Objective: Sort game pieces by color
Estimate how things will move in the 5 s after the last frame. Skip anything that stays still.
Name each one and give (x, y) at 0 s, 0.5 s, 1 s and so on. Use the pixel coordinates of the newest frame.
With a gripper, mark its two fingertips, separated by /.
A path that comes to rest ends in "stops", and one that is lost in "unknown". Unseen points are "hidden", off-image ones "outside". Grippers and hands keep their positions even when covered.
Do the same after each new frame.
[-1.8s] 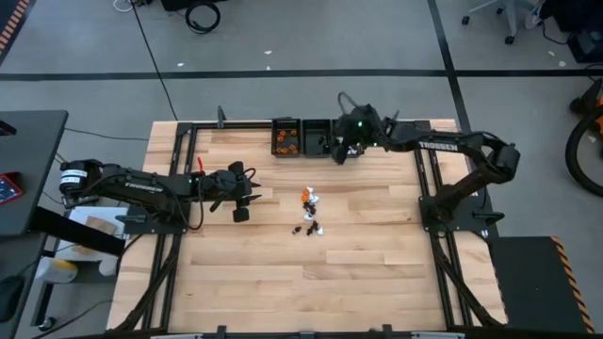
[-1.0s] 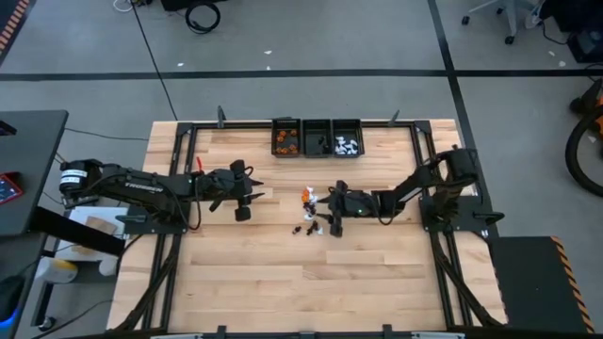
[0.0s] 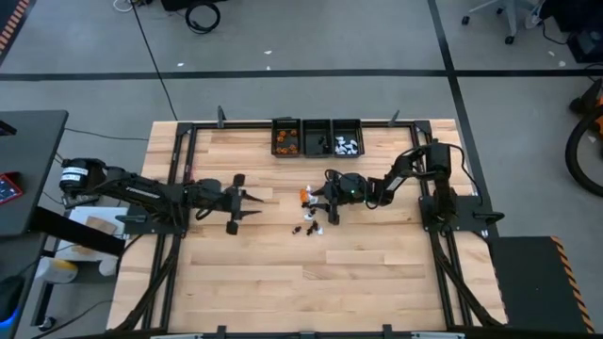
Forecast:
white game piece: (314, 200) (318, 198) (322, 197) hidden hidden hidden hidden hidden hidden (351, 146) (351, 146)
robot's left gripper: (263, 203)/(262, 211) (270, 189)/(271, 197) (271, 191)/(271, 199) (270, 185)/(271, 193) stops
robot's right gripper: (312, 207)/(312, 197) (314, 201)/(314, 194) (318, 201)/(319, 194) (328, 184)/(329, 177) (345, 143)/(349, 139) (342, 137)/(348, 134) (341, 138)/(347, 135) (341, 141)/(349, 136) (319, 177)/(325, 166) (313, 208)/(317, 197) (308, 205)/(311, 195)

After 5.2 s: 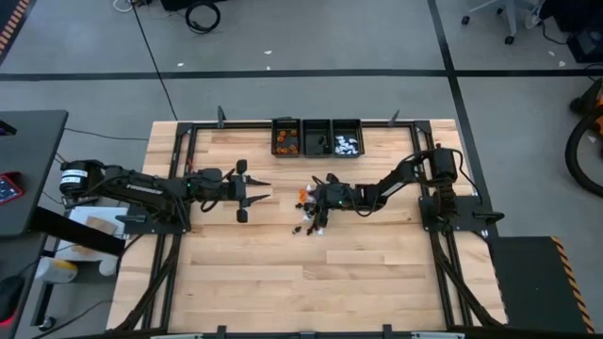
white game piece: (311, 200) (316, 201) hidden hidden hidden hidden hidden hidden (346, 147) stops
robot's right gripper: (307, 206)/(310, 197) (316, 205)/(317, 201) (326, 198)/(327, 194) (344, 161)/(346, 158) (346, 146)/(348, 144) (342, 140)/(348, 136) (319, 185)/(323, 177) (310, 208)/(316, 196) (306, 195)/(311, 183) (309, 197)/(312, 190) (323, 201)/(324, 197)

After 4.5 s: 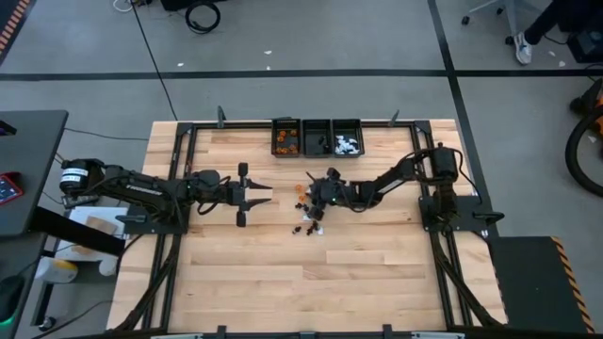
white game piece: (308, 190) hidden hidden hidden hidden hidden (348, 143) stops
robot's left gripper: (272, 190)/(271, 198) (271, 191)/(271, 200) (271, 192)/(271, 200) (271, 192)/(271, 200) (271, 192)/(271, 200) (271, 192)/(271, 200) (271, 193)/(270, 202) (275, 210)/(273, 218) (288, 217)/(286, 225) (289, 225)/(287, 233) (282, 237)/(279, 245)
robot's right gripper: (309, 197)/(312, 190) (323, 201)/(324, 197) (335, 197)/(336, 193) (344, 169)/(346, 166) (351, 146)/(353, 143) (345, 148)/(349, 144) (320, 203)/(321, 195) (317, 238)/(319, 224) (320, 239)/(323, 229) (328, 238)/(329, 233) (327, 242)/(328, 233)

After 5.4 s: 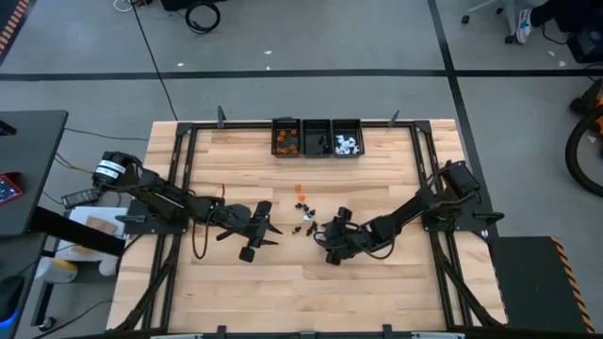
white game piece: (320, 231) (322, 232) hidden hidden hidden hidden hidden hidden (346, 143) stops
robot's left gripper: (281, 235)/(279, 243) (283, 234)/(280, 242) (283, 232)/(280, 240) (284, 228)/(281, 236) (283, 228)/(281, 236) (281, 230)/(278, 238) (282, 225)/(280, 232) (288, 214)/(287, 222) stops
robot's right gripper: (319, 240)/(323, 227) (321, 239)/(322, 234) (328, 224)/(329, 221) (337, 171)/(339, 168) (341, 139)/(344, 137) (343, 141)/(348, 137) (319, 180)/(321, 173) (307, 213)/(309, 203) (304, 213)/(309, 202) (307, 209)/(310, 202) (318, 200)/(319, 196)

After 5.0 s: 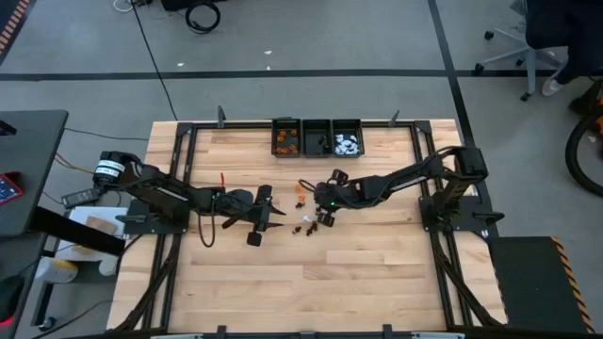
robot's right gripper: (318, 200)/(319, 196) (323, 175)/(325, 171) (313, 148)/(316, 145) (314, 146)/(318, 141) (299, 172)/(301, 165) (314, 211)/(316, 204) (316, 219)/(318, 207) (318, 214)/(320, 204) (319, 207)/(320, 202) (312, 194)/(313, 191) (311, 154)/(313, 152)

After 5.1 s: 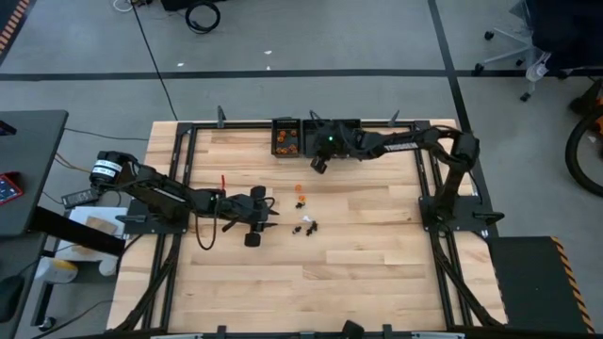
robot's left gripper: (279, 216)/(278, 224) (282, 214)/(281, 222) (284, 196)/(284, 204) (292, 187)/(293, 194) (303, 183)/(304, 190) (300, 183)/(302, 189) (302, 187)/(302, 190) (302, 175)/(303, 177) (288, 135)/(290, 137) (285, 131)/(288, 136) (296, 173)/(294, 182)
robot's right gripper: (313, 150)/(315, 148) (313, 150)/(316, 145) (304, 179)/(305, 173) (310, 210)/(312, 204) (317, 213)/(319, 207) (317, 215)/(319, 209) (319, 219)/(320, 213) (328, 215)/(330, 209) (323, 213)/(325, 207) (323, 215)/(325, 209) (325, 220)/(327, 215)

